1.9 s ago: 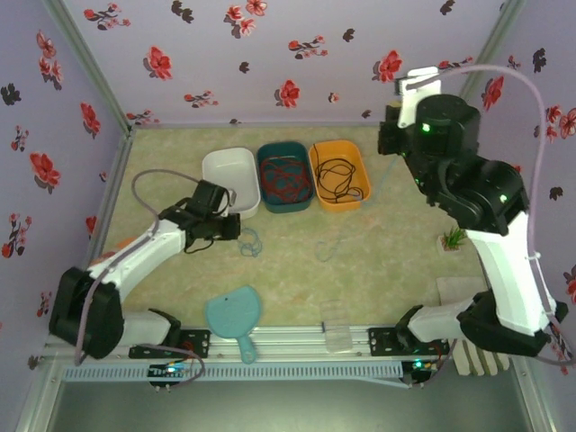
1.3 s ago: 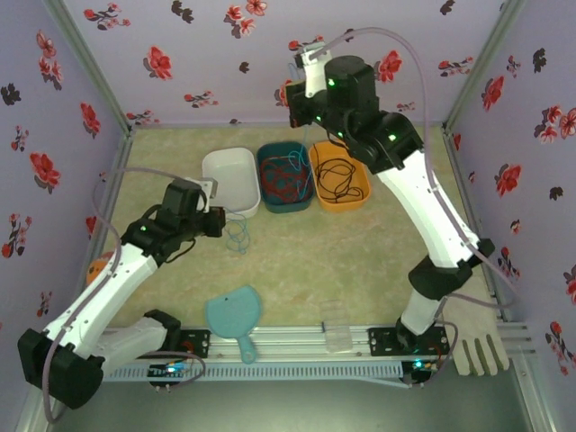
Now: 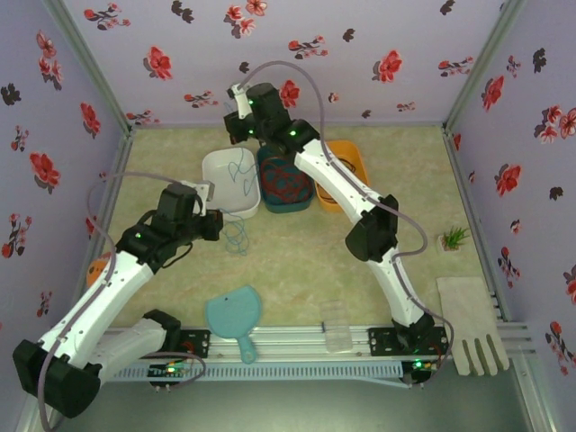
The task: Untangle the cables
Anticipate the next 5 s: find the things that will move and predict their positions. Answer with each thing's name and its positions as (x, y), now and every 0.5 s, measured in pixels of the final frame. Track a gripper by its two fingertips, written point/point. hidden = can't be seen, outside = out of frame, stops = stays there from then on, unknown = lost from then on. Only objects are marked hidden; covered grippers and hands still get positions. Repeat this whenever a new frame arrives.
thin blue cable: (241, 170) (231, 180) (230, 186) stops
thin blue cable: (236, 236) (236, 236) (237, 237) (237, 238) (245, 235) (246, 221) (245, 205) (236, 187) (221, 171) (216, 161) (215, 155)
robot's left gripper: (219, 217)/(219, 217) (220, 218)/(220, 218) (221, 218)/(221, 218) (222, 218)/(222, 218) (230, 213)/(230, 213) (235, 202)/(235, 202) (234, 197)/(234, 197) (211, 173)/(211, 173) (195, 153)/(195, 153) (192, 132)/(193, 132) (193, 117)/(193, 117)
robot's right gripper: (227, 121)/(227, 120) (223, 155)/(224, 155) (223, 166)/(230, 163) (235, 175)/(244, 172) (272, 201)/(282, 198) (255, 224)/(266, 222) (262, 220)/(264, 220) (275, 222)/(279, 222) (283, 231)/(287, 231) (288, 219)/(306, 217) (329, 196)/(364, 192)

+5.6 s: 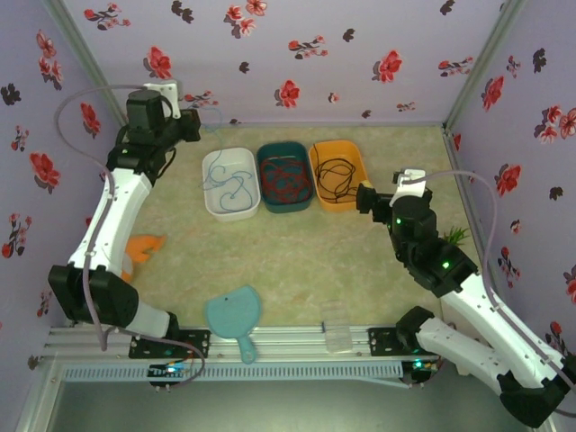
thin blue cable: (213, 148) (222, 152) (228, 170) (232, 180) stops
robot's left gripper: (193, 114)/(194, 114) (200, 117)/(200, 117) (210, 129)/(210, 129) (220, 157)/(220, 157) (217, 165)/(226, 164) (194, 156)/(224, 152) (161, 184)/(195, 179) (149, 207)/(182, 200) (156, 199)/(188, 196) (155, 202)/(187, 200) (169, 202)/(199, 204)
robot's right gripper: (369, 182)/(408, 185) (372, 182)/(411, 185) (367, 183)/(406, 187) (362, 186)/(401, 188) (364, 187)/(402, 190) (375, 185)/(413, 191) (397, 192)/(434, 203) (410, 197)/(443, 211) (412, 191)/(445, 205) (413, 194)/(446, 208) (412, 200)/(446, 211)

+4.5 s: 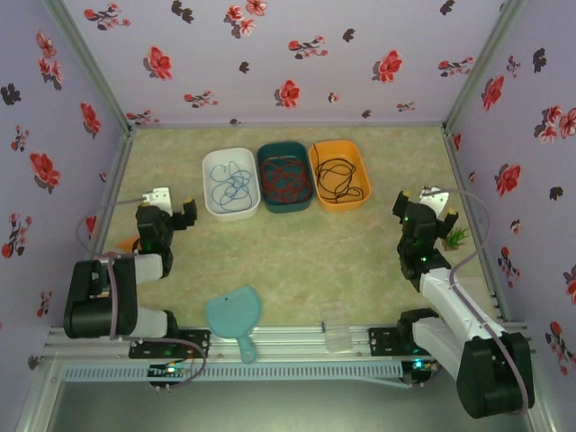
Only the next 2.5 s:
robot's left gripper: (155, 202)/(187, 199) (169, 203)/(199, 204) (158, 200)/(189, 198) stops
robot's right gripper: (413, 194)/(446, 208) (412, 199)/(446, 211) (410, 201)/(443, 211) (407, 198)/(439, 208) (397, 205)/(428, 215) (388, 193)/(418, 199)

